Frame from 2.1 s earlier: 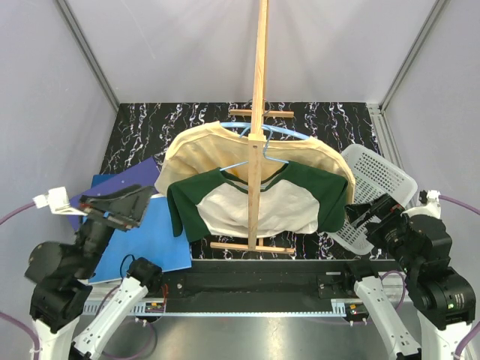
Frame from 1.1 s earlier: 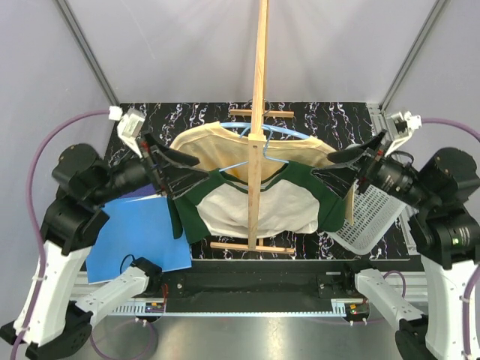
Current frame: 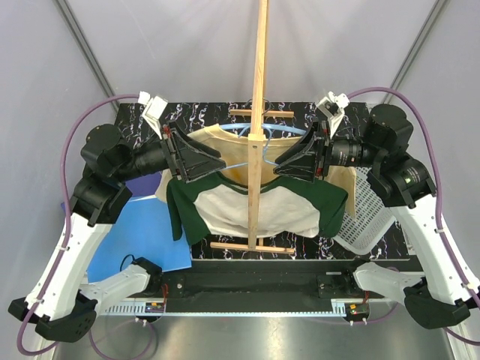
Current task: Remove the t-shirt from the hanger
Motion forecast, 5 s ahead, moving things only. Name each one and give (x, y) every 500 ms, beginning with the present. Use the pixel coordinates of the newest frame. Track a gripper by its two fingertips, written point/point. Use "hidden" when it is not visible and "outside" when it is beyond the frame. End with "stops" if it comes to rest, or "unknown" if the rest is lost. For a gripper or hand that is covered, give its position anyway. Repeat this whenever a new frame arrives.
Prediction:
green and white t-shirt: (257, 203) (257, 205) (262, 196) (260, 198) (259, 195) (261, 194) (265, 196) (262, 193) (265, 202) (266, 216) (269, 221)
thin blue wire hanger: (259, 170) (258, 170) (257, 161) (255, 161) (259, 159) (265, 160) (268, 162) (271, 155) (274, 166) (261, 182) (257, 188)
yellow t-shirt: (256, 168) (256, 167) (260, 166) (257, 166) (259, 164) (264, 163) (267, 163) (260, 163) (259, 161) (248, 156) (243, 154)
thick blue plastic hanger: (263, 128) (262, 126) (262, 125) (261, 123) (265, 123) (271, 123) (273, 123) (269, 122) (269, 120) (258, 116) (254, 115)
wooden clothes rack: (257, 138) (256, 136) (259, 137) (257, 137) (263, 136) (271, 135) (274, 136) (266, 137) (266, 137) (262, 137) (255, 137)
robot's left gripper: (221, 154)/(225, 162) (223, 159)/(226, 167) (227, 155)/(229, 164) (225, 155)/(228, 163) (222, 156)/(224, 165) (221, 155)/(224, 165) (225, 154)/(228, 162) (225, 155)/(228, 163) (224, 156)/(227, 163) (242, 165)/(246, 168) (251, 168)/(255, 171)
robot's right gripper: (274, 169)/(275, 161) (261, 165)/(262, 161) (264, 160)/(264, 160) (256, 161)/(256, 161) (266, 162)/(266, 162) (278, 169)/(278, 169) (277, 171)/(277, 171) (276, 160)/(276, 160) (281, 171)/(281, 171) (269, 183)/(269, 183) (260, 189)/(260, 189)

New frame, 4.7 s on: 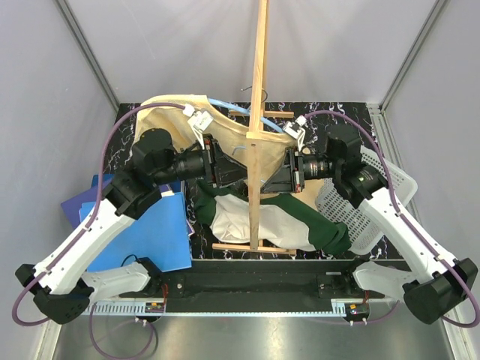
green and white t-shirt: (269, 222) (269, 220) (272, 221) (275, 222) (276, 220) (271, 221) (268, 221) (263, 217) (257, 215) stops
thin blue wire hanger: (250, 187) (263, 189) (271, 189) (271, 190) (263, 191) (259, 191) (256, 192) (253, 188) (249, 184) (245, 183) (244, 184)
yellow t-shirt: (231, 150) (252, 156) (260, 160) (260, 161) (260, 161) (257, 161) stops
thick blue plastic hanger: (247, 113) (258, 116) (263, 118) stops
wooden clothes rack: (255, 137) (256, 137) (257, 138) (262, 141) stops
robot's left gripper: (247, 168)/(251, 172) (252, 166)/(256, 170) (259, 166)/(264, 173) (273, 167)/(278, 176) (276, 163)/(280, 170) (273, 162)/(273, 162) (265, 162)/(265, 162) (263, 157)/(263, 157) (257, 154)/(257, 154) (254, 155)/(254, 155) (253, 154)/(253, 154)
robot's right gripper: (260, 190)/(260, 190) (266, 188)/(266, 188) (282, 192)/(282, 192) (279, 193)/(279, 193) (273, 192)/(273, 192) (267, 188)/(269, 185) (295, 181)/(312, 171) (323, 181)/(344, 178) (334, 191)/(345, 189) (326, 192)/(335, 190) (326, 190)/(326, 190)

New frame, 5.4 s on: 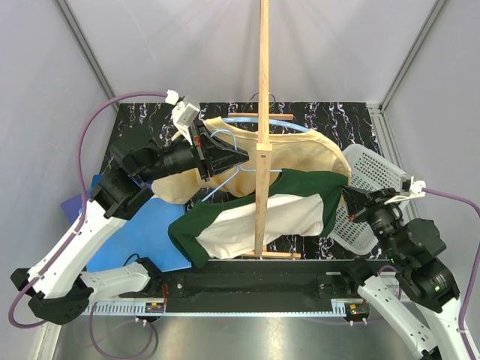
green and white t-shirt: (257, 214) (263, 212) (254, 222) (248, 232) (257, 233) stops
thin blue wire hanger: (244, 184) (242, 181) (245, 176) (249, 175) (249, 174) (247, 180) (246, 192) (247, 193) (249, 195) (251, 194) (253, 192)
robot's left gripper: (247, 154)/(247, 154) (229, 152)/(229, 152) (222, 149)/(222, 149) (240, 144)/(240, 144) (241, 140)/(241, 140) (243, 147)/(243, 147) (249, 164)/(249, 164) (253, 167)/(253, 167) (257, 166)/(257, 166) (256, 164)/(256, 165) (242, 153)/(246, 179)
robot's right gripper: (343, 184)/(343, 184) (371, 187)/(371, 187) (354, 185)/(354, 185) (301, 186)/(301, 186) (305, 188)/(306, 187) (309, 191)/(326, 185) (299, 189)/(310, 172) (275, 192)/(278, 182) (268, 185)/(268, 183) (266, 185)/(266, 185) (271, 183)/(271, 183)

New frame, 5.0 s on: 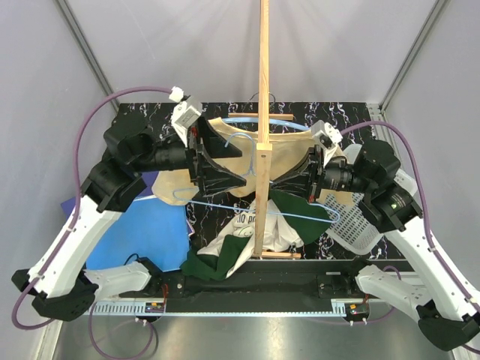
thin blue wire hanger: (253, 192) (275, 188) (280, 183) (278, 178) (279, 178) (270, 185) (264, 184) (262, 179) (259, 181) (261, 180) (264, 178)
robot's left gripper: (242, 153)/(246, 179) (214, 158)/(225, 182) (218, 158)/(230, 179) (211, 159)/(224, 182) (209, 160)/(221, 183) (206, 162)/(218, 185) (202, 171)/(213, 197) (203, 200)/(213, 221) (207, 229)/(221, 239) (209, 239)/(225, 239) (213, 244)/(230, 241)
robot's right gripper: (271, 183)/(271, 183) (299, 189)/(299, 189) (303, 184)/(303, 184) (296, 177)/(296, 177) (296, 178)/(296, 178) (292, 179)/(292, 179) (285, 187)/(285, 185) (306, 188)/(325, 171) (364, 190)/(381, 196) (330, 203)/(346, 214) (283, 223)/(299, 230)

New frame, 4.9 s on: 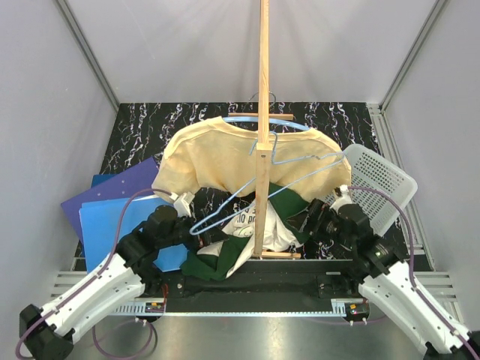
green and white t-shirt: (253, 233) (249, 235) (249, 230) (259, 222) (265, 220) (270, 217) (293, 209) (328, 208) (346, 190) (374, 162) (381, 153)
thin blue wire hanger: (268, 177) (255, 181) (282, 179) (281, 175) (275, 175) (270, 174) (282, 190) (278, 178) (275, 177) stops
yellow t-shirt: (253, 160) (251, 160) (256, 158) (250, 152) (248, 147) (253, 149) (266, 158) (269, 162) stops
thick blue plastic hanger: (265, 121) (265, 121) (274, 118) (274, 117) (273, 116) (275, 116) (279, 117) stops
wooden clothes rack: (263, 144) (264, 144) (277, 143) stops
robot's left gripper: (212, 240)/(227, 237) (216, 252)/(233, 250) (240, 230)/(240, 230) (252, 207)/(252, 207) (262, 207)/(262, 207) (252, 209)/(263, 207) (225, 211)/(237, 208) (216, 212)/(228, 210) (213, 213)/(226, 211) (210, 212)/(223, 210) (200, 212)/(214, 209)
robot's right gripper: (287, 221)/(303, 228) (275, 220)/(291, 227) (273, 223)/(290, 227) (264, 223)/(280, 224) (255, 223)/(271, 219) (270, 217)/(270, 217) (296, 211)/(296, 211) (336, 204)/(336, 204) (359, 176)/(359, 176) (390, 139)/(390, 139) (400, 121)/(401, 122)

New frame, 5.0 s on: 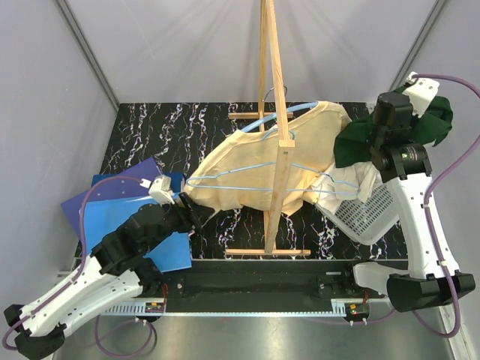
green and white t-shirt: (381, 152) (391, 171) (386, 184) (380, 189) stops
yellow t-shirt: (272, 163) (271, 163) (269, 164) (268, 164) (268, 164) (267, 165) (264, 165) (256, 163) (256, 157) (256, 149) (244, 139)
thick blue plastic hanger: (278, 115) (278, 115) (279, 115) (279, 115) (279, 116) (278, 116) (276, 117) (272, 117) (272, 111) (271, 103) (270, 94)
robot's left gripper: (199, 211)/(213, 209) (188, 212)/(202, 209) (176, 206)/(191, 203) (166, 204)/(181, 200) (160, 198)/(176, 194) (161, 193)/(179, 190) (162, 174)/(183, 175) (172, 168)/(194, 172) (174, 170)/(195, 174) (172, 173)/(193, 177) (173, 174)/(194, 178)
robot's right gripper: (402, 122)/(402, 123) (411, 152)/(411, 153) (384, 144)/(407, 164) (370, 110)/(397, 124) (323, 103)/(336, 97) (316, 115)/(322, 102) (302, 120)/(306, 109) (289, 127)/(295, 116) (290, 125)/(292, 121) (285, 123)/(286, 121) (284, 115)/(285, 113)

